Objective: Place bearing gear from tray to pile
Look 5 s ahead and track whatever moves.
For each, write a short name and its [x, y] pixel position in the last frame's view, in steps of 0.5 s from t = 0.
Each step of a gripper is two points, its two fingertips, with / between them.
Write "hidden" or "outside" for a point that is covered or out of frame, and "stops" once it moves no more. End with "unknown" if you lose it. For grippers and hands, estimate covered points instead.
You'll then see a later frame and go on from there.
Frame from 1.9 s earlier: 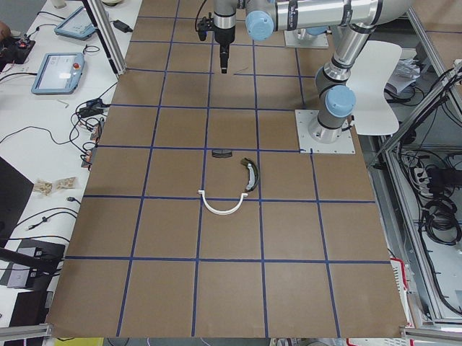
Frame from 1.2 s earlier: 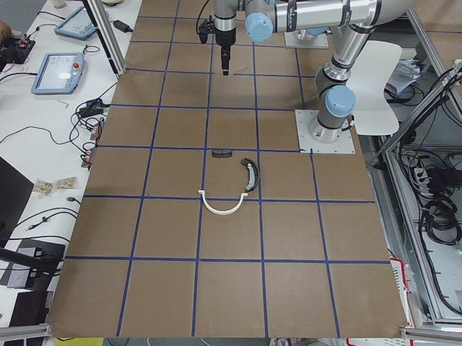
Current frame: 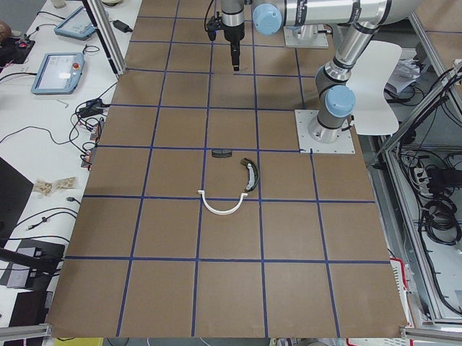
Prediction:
small black bearing gear: hidden hidden hidden hidden hidden hidden hidden hidden hidden [216, 51] [221, 64]
robot's left gripper: [237, 72]/[236, 58] [236, 63]/[236, 48] [236, 65]/[236, 51] [236, 68]/[236, 55] [237, 70]/[237, 57] [233, 69]/[234, 55] [231, 68]/[231, 54] [229, 67]/[230, 52] [229, 67]/[230, 53] [229, 68]/[229, 54] [229, 71]/[230, 57]
robot's right gripper: outside outside outside outside outside outside outside outside [212, 24]/[212, 21] [218, 57]/[219, 54] [225, 69]/[226, 66]

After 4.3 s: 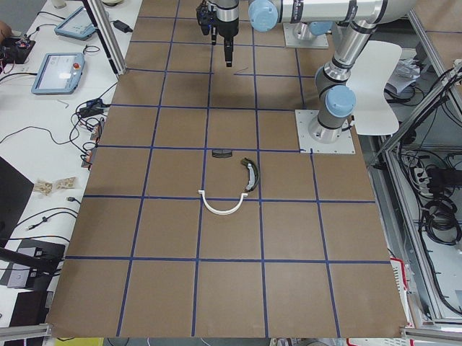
small black bearing gear: [214, 44] [219, 58] [224, 71] [224, 71] [224, 71] [224, 71] [224, 71] [224, 71] [224, 71] [223, 70] [219, 80]
robot's left gripper: [229, 68]/[230, 53] [230, 70]/[230, 55] [226, 73]/[227, 58] [225, 66]/[226, 53] [223, 63]/[226, 50] [224, 66]/[227, 54] [225, 70]/[228, 59] [224, 74]/[227, 64] [225, 76]/[227, 67] [224, 73]/[225, 70] [220, 74]/[221, 71]
robot's right gripper: [214, 44]/[214, 42] [223, 66]/[224, 63] [218, 64]/[220, 58] [207, 29]/[208, 19] outside outside outside outside outside outside outside

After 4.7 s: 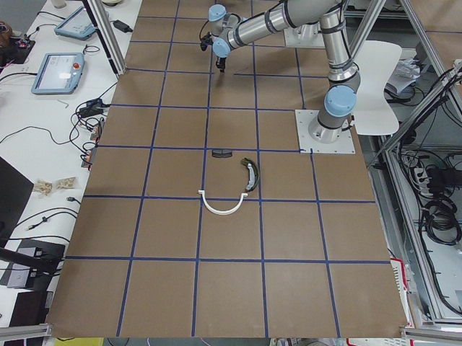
small black bearing gear: [222, 70] [217, 86] [212, 103] [211, 120] [215, 140] [219, 159] [221, 169] stops
small black bearing gear: hidden hidden hidden hidden hidden hidden [217, 66] [222, 78] stops
robot's left gripper: [223, 73]/[224, 70] [217, 77]/[218, 74] [210, 98]/[211, 95] [213, 129]/[214, 125] [221, 161]/[222, 156] [223, 172]/[224, 167] [223, 170]/[224, 166] [221, 171]/[224, 161] [212, 151]/[217, 135] [209, 114]/[211, 99] [218, 87]/[221, 74]
robot's right gripper: outside outside outside outside [200, 17]/[198, 15] [206, 50]/[206, 48] [217, 71]/[217, 69] [216, 67]/[218, 61] [210, 36]/[212, 27] outside outside

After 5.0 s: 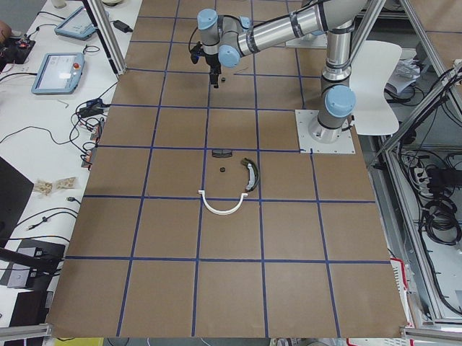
small black bearing gear: [223, 79] [223, 79] [223, 79] [223, 79] [223, 79] [221, 79] [216, 90] [208, 113] [210, 143] [213, 168] [213, 171]
robot's left gripper: [217, 88]/[220, 75] [221, 81]/[225, 68] [219, 83]/[223, 70] [219, 85]/[223, 73] [221, 85]/[223, 76] [223, 83]/[224, 80] [217, 83]/[218, 80] [208, 112]/[209, 108] [213, 149]/[214, 145] [220, 170]/[220, 166] [219, 173]/[220, 169]

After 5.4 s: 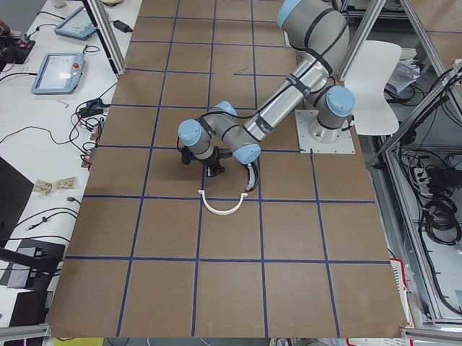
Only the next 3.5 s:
robot's left gripper: [219, 173]/[220, 169] [220, 175]/[221, 170] [221, 175]/[221, 170] [220, 178]/[222, 165] [210, 158]/[212, 142] [201, 119]/[204, 103] [205, 79]/[209, 64] [218, 64]/[221, 49]

